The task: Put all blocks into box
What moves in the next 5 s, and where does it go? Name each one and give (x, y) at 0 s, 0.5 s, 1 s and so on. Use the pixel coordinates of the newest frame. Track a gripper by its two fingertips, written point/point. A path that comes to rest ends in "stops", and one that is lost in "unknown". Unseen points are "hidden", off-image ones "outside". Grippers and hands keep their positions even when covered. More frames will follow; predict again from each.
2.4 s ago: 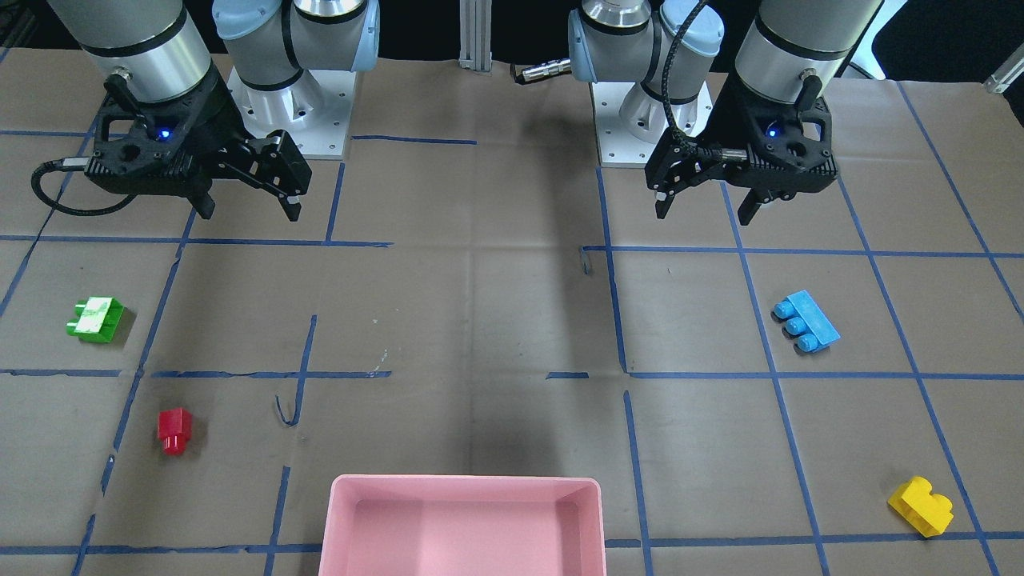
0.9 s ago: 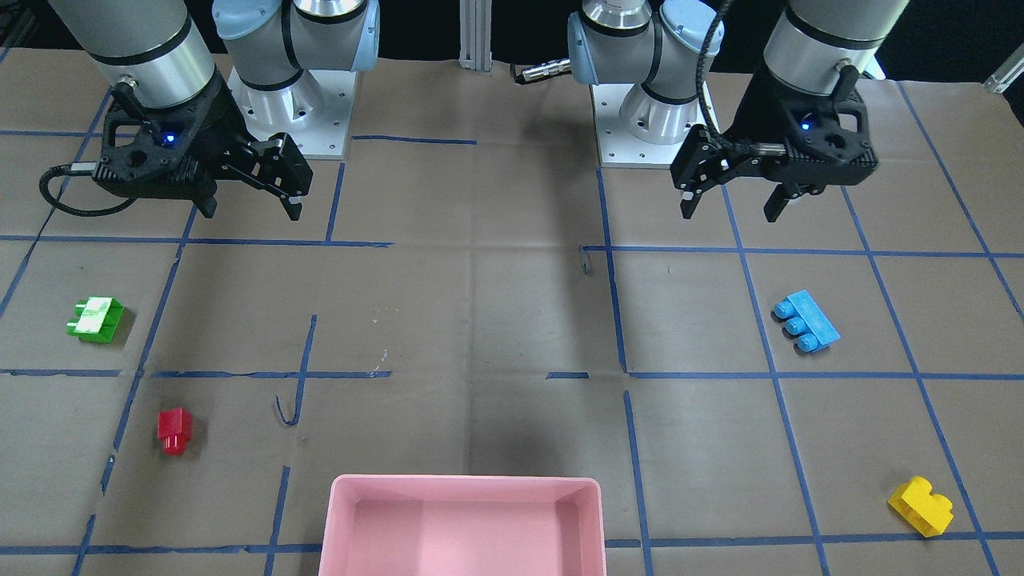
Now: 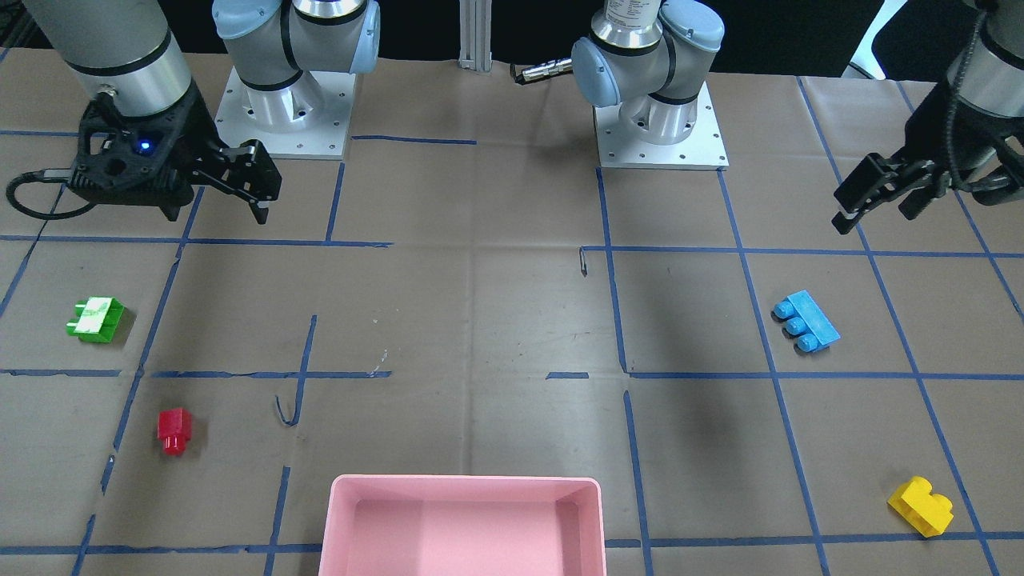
robot's left gripper: (898, 218)/(836, 231) (932, 225)/(872, 233) (927, 229)/(880, 249) (895, 268)/(855, 290) (857, 299)/(820, 321) (847, 318)/(811, 341) (838, 324)/(802, 347) (833, 327)/(797, 350) (825, 324)/(789, 345) (824, 324)/(791, 345) (816, 328)/(792, 342)
robot's right gripper: (261, 221)/(180, 218) (131, 237)/(44, 232) (69, 272)/outside (85, 293)/(18, 288) (102, 298)/(44, 293) (108, 309)/(51, 304) (117, 316)/(62, 310) stops

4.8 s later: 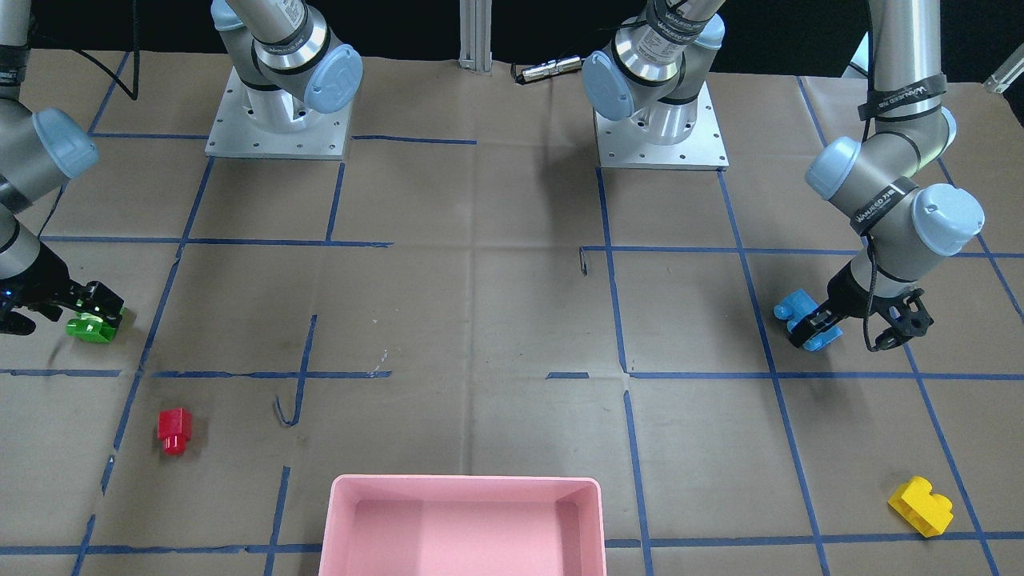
blue block: (806, 320) (823, 322) (818, 348) (802, 388) (785, 428) (647, 483) (566, 512) hidden hidden hidden (515, 570)
green block: (96, 320) (94, 321) (73, 319) (41, 314) (9, 309) hidden hidden hidden (179, 361) (266, 444) (362, 516)
robot's left gripper: (816, 328)/(793, 342) (825, 331)/(801, 345) (891, 333)/(862, 346) (923, 344)/(882, 352) (823, 434)/(770, 430) (668, 518)/(612, 509) (544, 550)/(492, 544) (512, 569)/(463, 565) (548, 574)/(470, 571) (687, 553)/(600, 554) (914, 515)/(842, 535)
robot's right gripper: (117, 322)/(61, 315) (116, 321)/(73, 316) (107, 323)/(70, 319) (73, 327)/(33, 322) (27, 315)/outside outside outside (116, 315)/(63, 316) (192, 346)/(144, 352) (264, 406)/(214, 415) (401, 509)/(346, 526)

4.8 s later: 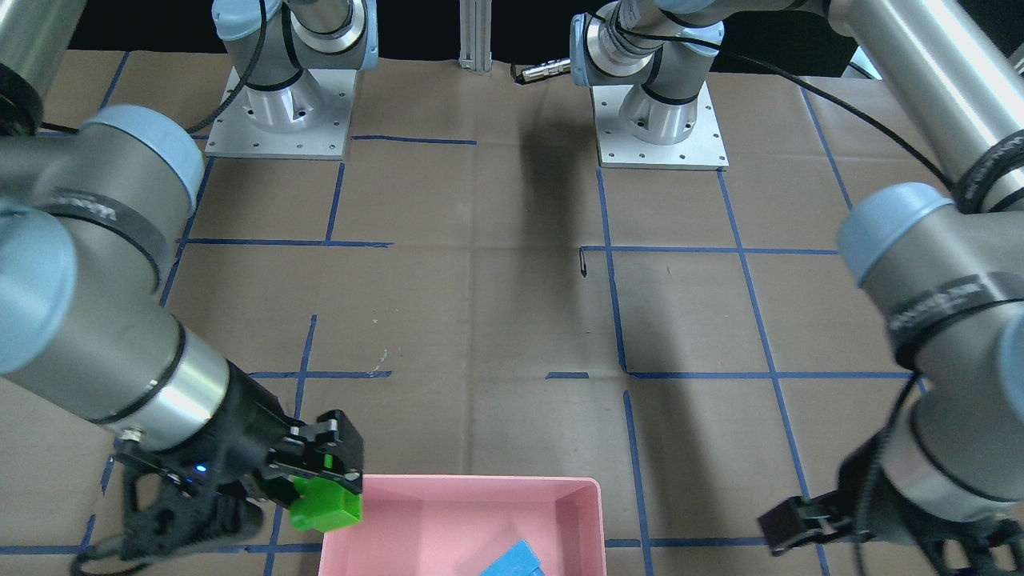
green block: (323, 499) (435, 549) (456, 565) hidden (397, 547) stops
yellow block: hidden (920, 506) (920, 506) (920, 506) (920, 506) (920, 506) (920, 506) (920, 505) (922, 503) (924, 501) (941, 503)
robot's left gripper: (847, 533)/(766, 546) (991, 475)/(936, 502) outside/(998, 475) outside (995, 458)/(972, 505) (967, 483)/(941, 527) (947, 492)/(921, 534) (925, 476)/(899, 517) (930, 477)/(906, 517) (924, 481)/(906, 511) (925, 483)/(908, 510)
robot's right gripper: (355, 481)/(300, 495) (457, 530)/(407, 552) (477, 542)/(429, 566) (490, 552)/outside (477, 536)/outside (356, 460)/(263, 499) (192, 402)/(99, 420) (175, 412)/(93, 424) (184, 405)/(113, 415) (198, 408)/(132, 417) (202, 419)/(138, 429)

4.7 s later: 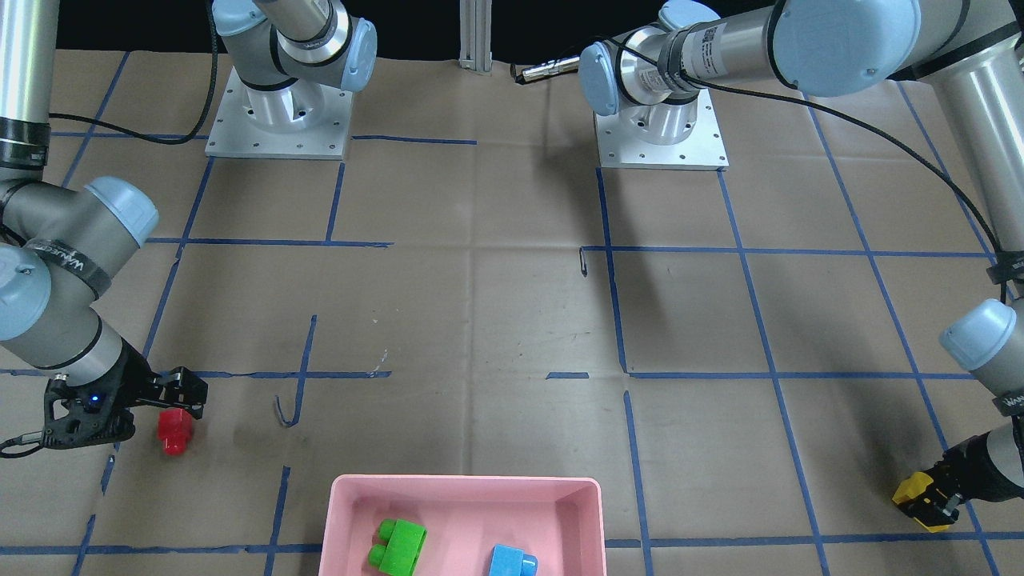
yellow block: (925, 501) (948, 505) (953, 515) (912, 543) hidden hidden hidden hidden hidden hidden hidden
red block: (174, 430) (174, 430) (170, 432) (154, 439) (159, 419) (166, 396) (184, 381) (266, 417) (360, 467) (469, 533) (522, 542)
robot's left gripper: (922, 482)/(905, 510) (929, 484)/(913, 511) (971, 488)/(953, 517) (917, 518)/(881, 538) (745, 550)/(694, 556) (595, 570)/(541, 570) outside outside (704, 488)/(617, 493) (729, 343)/(650, 351) (708, 258)/(635, 264)
robot's right gripper: (199, 412)/(134, 422) (202, 420)/(139, 430) (194, 425)/(152, 431) (173, 432)/(148, 437) (133, 407)/(104, 413) (133, 366)/(102, 369) (211, 374)/(179, 376) (294, 406)/(263, 407) (378, 456)/(347, 457) (485, 518)/(455, 520) (525, 535)/(473, 539)

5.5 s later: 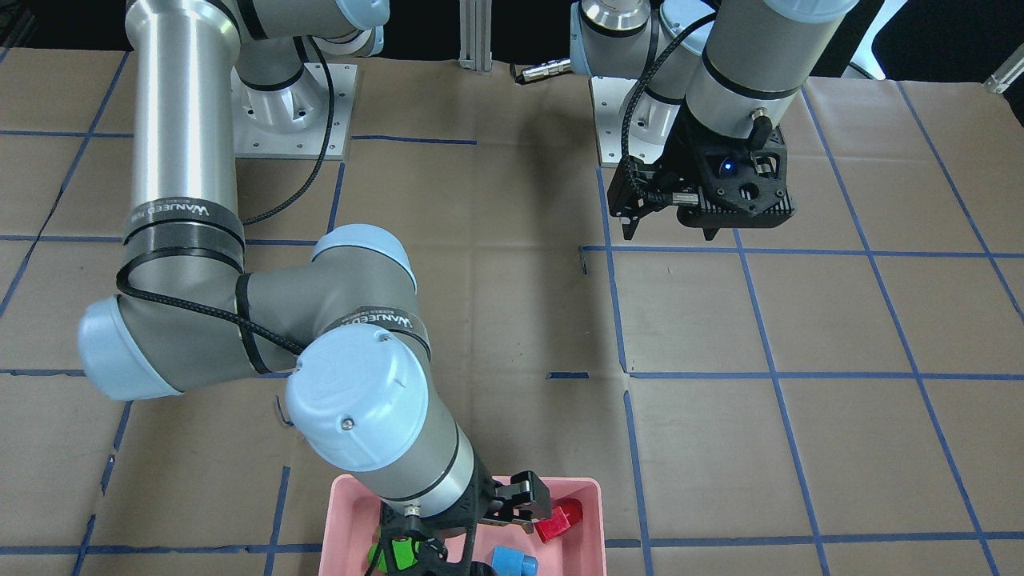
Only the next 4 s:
robot's left gripper: (702, 236)/(629, 236) (729, 232)/(656, 232) (739, 233)/(667, 232) (737, 230)/(662, 228) (739, 233)/(663, 231) (741, 230)/(664, 228) (733, 221)/(658, 218) stops
robot's right gripper: (522, 522)/(442, 532) (397, 465)/(309, 484) (310, 348)/(218, 364) (309, 237)/(225, 248) (294, 210)/(216, 214) (292, 204)/(214, 207) stops

